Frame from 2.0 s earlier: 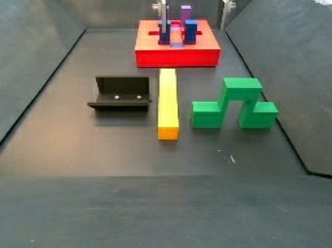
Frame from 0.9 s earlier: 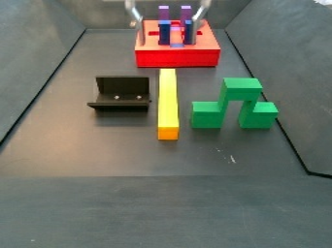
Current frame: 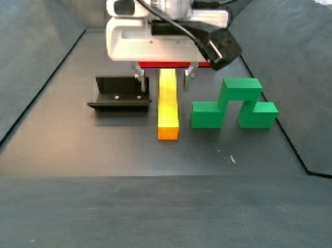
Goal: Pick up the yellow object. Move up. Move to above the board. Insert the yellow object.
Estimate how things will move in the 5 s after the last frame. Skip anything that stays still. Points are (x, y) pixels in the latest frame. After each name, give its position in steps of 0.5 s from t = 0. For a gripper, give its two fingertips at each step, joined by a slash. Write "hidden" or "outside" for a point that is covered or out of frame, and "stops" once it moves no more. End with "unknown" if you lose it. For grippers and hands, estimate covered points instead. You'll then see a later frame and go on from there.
gripper: (144, 87)/(182, 88) (152, 94)/(189, 95) (153, 99)/(189, 100) (154, 103)/(190, 104) (155, 102)/(190, 104) (163, 102)/(179, 103) (163, 101)/(179, 102) (163, 101)/(179, 101) (163, 91)/(180, 92) (163, 44)/(183, 46) outside

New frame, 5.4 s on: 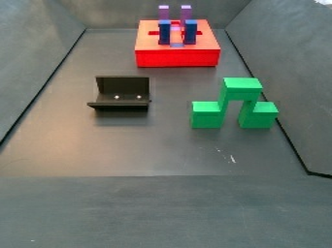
yellow bar: hidden hidden hidden hidden hidden (171, 2) (170, 6) (172, 7) (175, 8) (177, 11) (177, 16)
gripper: outside outside outside outside outside outside (162, 6)/(175, 6) (163, 7)/(176, 7) (165, 8)/(178, 8) (169, 12)/(181, 12) (169, 17)/(182, 16)

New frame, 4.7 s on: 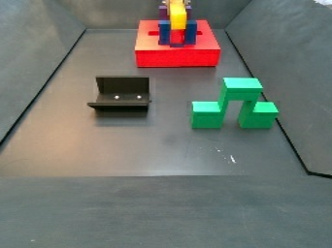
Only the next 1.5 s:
yellow bar: (177, 12) (177, 18) (177, 23) (176, 28)
gripper: (169, 13)/(181, 13) (170, 20)/(182, 20) (169, 28)/(181, 27) (169, 30)/(180, 30)

